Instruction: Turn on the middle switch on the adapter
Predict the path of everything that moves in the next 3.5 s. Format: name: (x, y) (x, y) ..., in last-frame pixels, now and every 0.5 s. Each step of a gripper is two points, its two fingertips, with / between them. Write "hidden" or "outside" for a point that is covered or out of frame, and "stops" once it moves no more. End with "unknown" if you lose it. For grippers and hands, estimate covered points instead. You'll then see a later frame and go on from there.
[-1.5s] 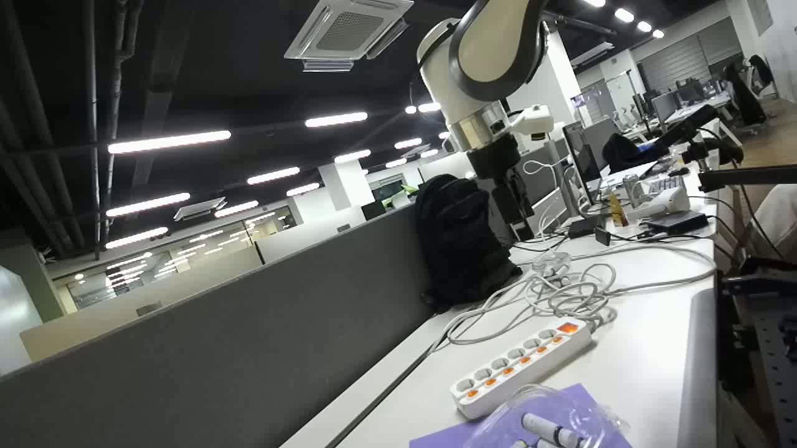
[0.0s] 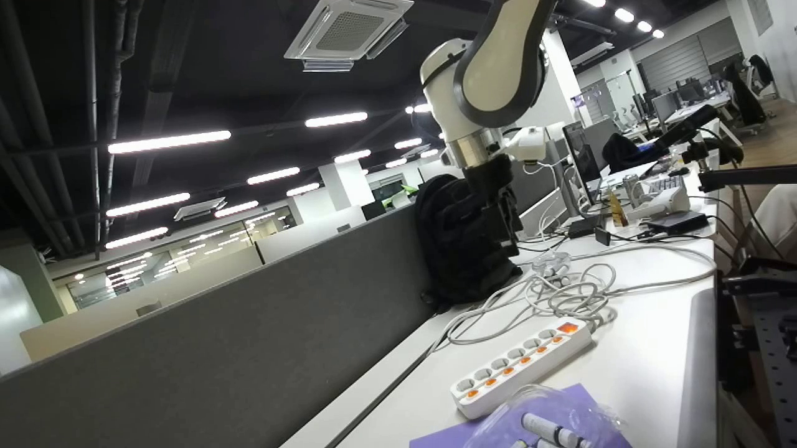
black robot gripper: (512, 256)/(517, 254) (506, 297)/(510, 295) (511, 324)/(514, 321) (515, 335)/(519, 333) (520, 345)/(525, 343) (525, 355)/(530, 353) (523, 359)/(528, 357) (521, 363)/(525, 360)

